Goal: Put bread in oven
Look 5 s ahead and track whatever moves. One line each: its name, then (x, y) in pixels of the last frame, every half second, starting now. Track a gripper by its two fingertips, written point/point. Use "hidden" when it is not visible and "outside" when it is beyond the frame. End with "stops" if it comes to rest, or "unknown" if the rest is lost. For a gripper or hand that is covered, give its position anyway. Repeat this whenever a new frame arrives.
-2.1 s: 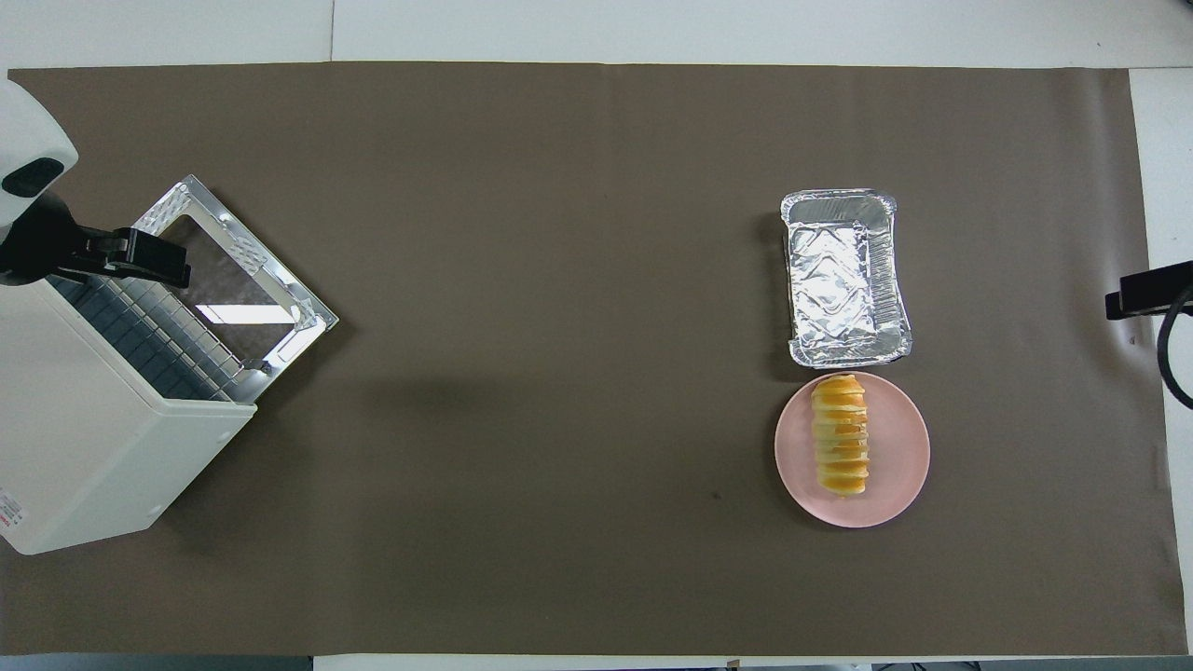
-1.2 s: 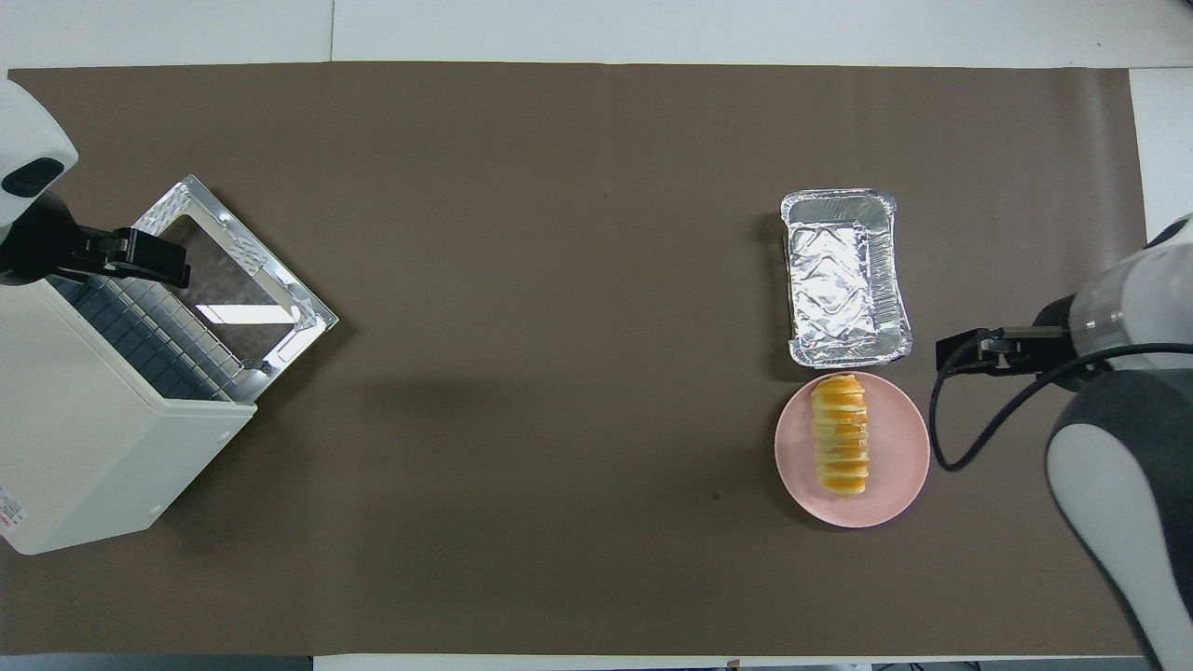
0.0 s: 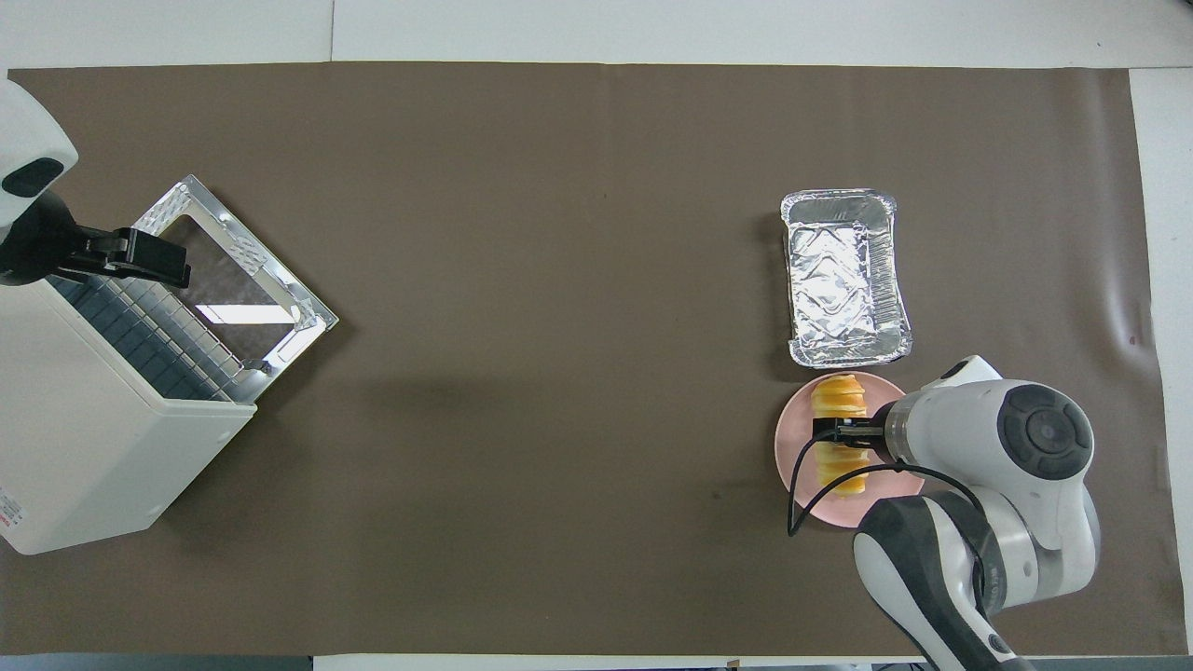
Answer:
yellow ridged bread: (841, 434) (841, 435) (859, 434) (903, 359) (874, 280) (844, 273) (842, 278) (846, 280) (846, 280) (850, 280) (857, 276)
robot's right gripper: (897, 436)/(829, 431) (862, 447)/(827, 445) (863, 458)/(852, 457) (923, 372)/(913, 373) (878, 288)/(869, 289) (857, 287)/(848, 288) (869, 285)/(832, 288) (929, 266)/(862, 268) (937, 280)/(873, 281) (931, 290)/(888, 290) (906, 287)/(905, 287)

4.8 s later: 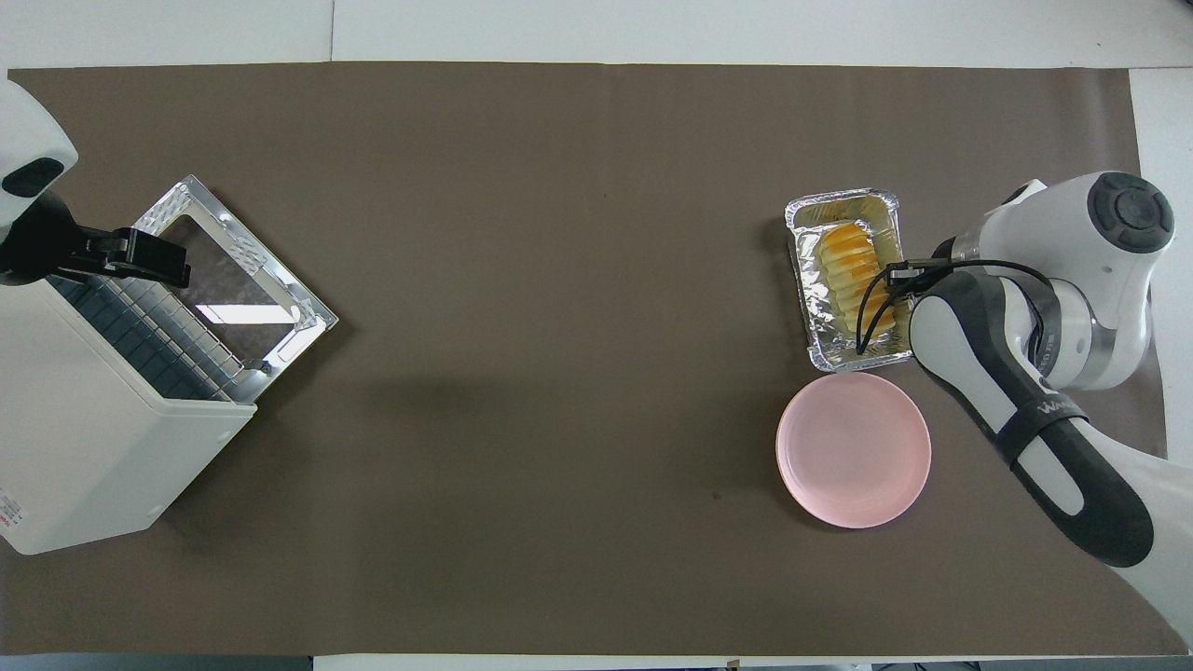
yellow ridged bread: (856, 280) (859, 272) (762, 250) (636, 263) (600, 270) (580, 274) stops
aluminium foil tray: (852, 280) (852, 271) (750, 250) (621, 260) (584, 265) (563, 268) stops
robot's left gripper: (187, 278)/(94, 275) (187, 278)/(94, 275) (187, 278)/(94, 275) (187, 278)/(94, 275) (187, 278)/(94, 275) (187, 278)/(94, 275) (195, 290)/(103, 286) (296, 274)/(208, 271) (554, 256)/(479, 256) (640, 269)/(571, 272) (655, 279)/(590, 282)
robot's right gripper: (919, 288)/(896, 288) (902, 285)/(901, 285) (809, 260)/(808, 260) (654, 281)/(653, 280) (616, 289)/(613, 289) (661, 273)/(606, 265) (860, 224)/(779, 217) (1122, 233)/(1029, 230) (1158, 291)/(1058, 289) (1177, 303)/(1075, 300) (1191, 300)/(1088, 296)

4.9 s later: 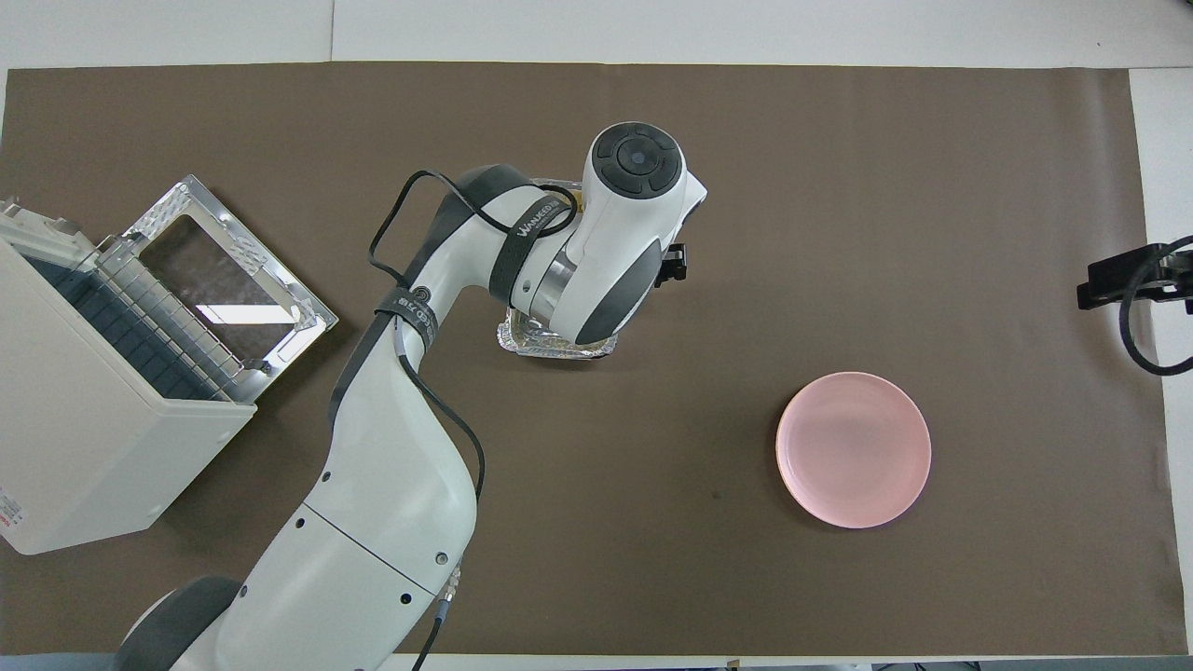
yellow ridged bread: (580, 274) (582, 276) (567, 274) (456, 251) (314, 242) (237, 263) (198, 277) (167, 288) (141, 300) (134, 308) (134, 311)
aluminium foil tray: (563, 268) (565, 271) (550, 273) (435, 262) (291, 257) (210, 282) (171, 294) (141, 301) (119, 306) stops
robot's left gripper: (656, 279)/(589, 281) (642, 285)/(609, 289) (606, 286)/(605, 286) (497, 245)/(496, 245) (351, 218)/(350, 219) (276, 245)/(275, 246) (241, 263)/(240, 263) (205, 270)/(204, 270) (187, 283)/(186, 284) (185, 290)/(184, 291) (180, 295)/(179, 296)

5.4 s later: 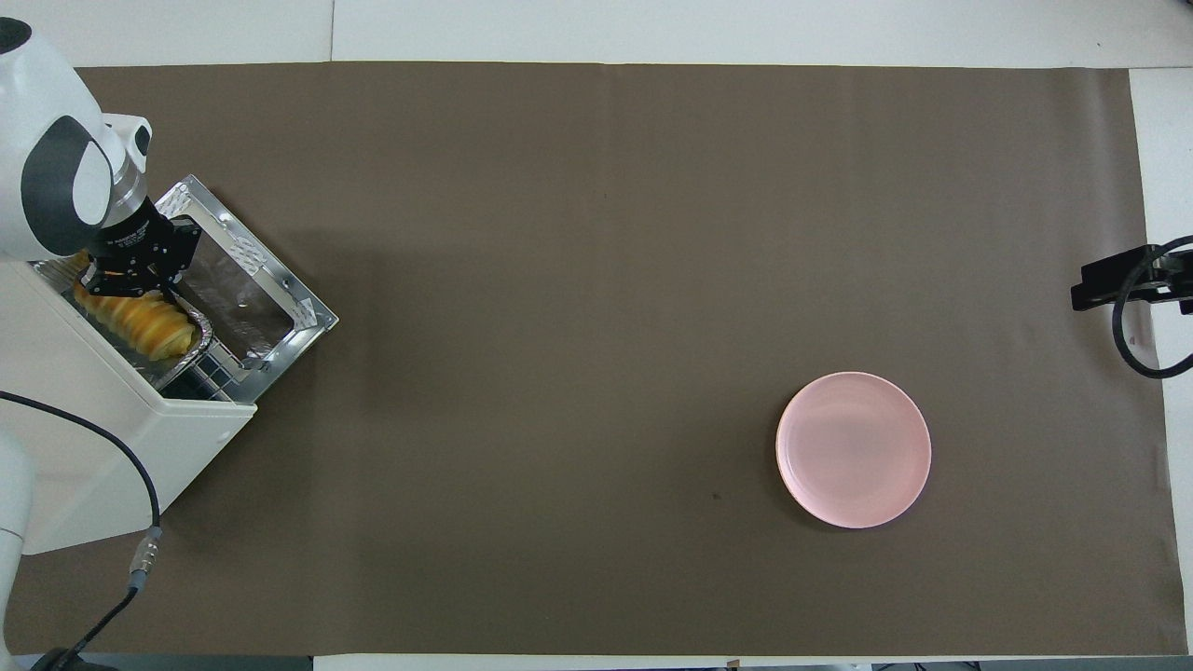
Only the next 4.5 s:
robot's left gripper: (181, 297)/(180, 298) (189, 292)/(172, 302) (227, 260)/(157, 297) (236, 252)/(153, 269) (197, 253)/(104, 262) (159, 304)/(62, 309) (158, 324)/(60, 327) (165, 332)/(67, 331) stops

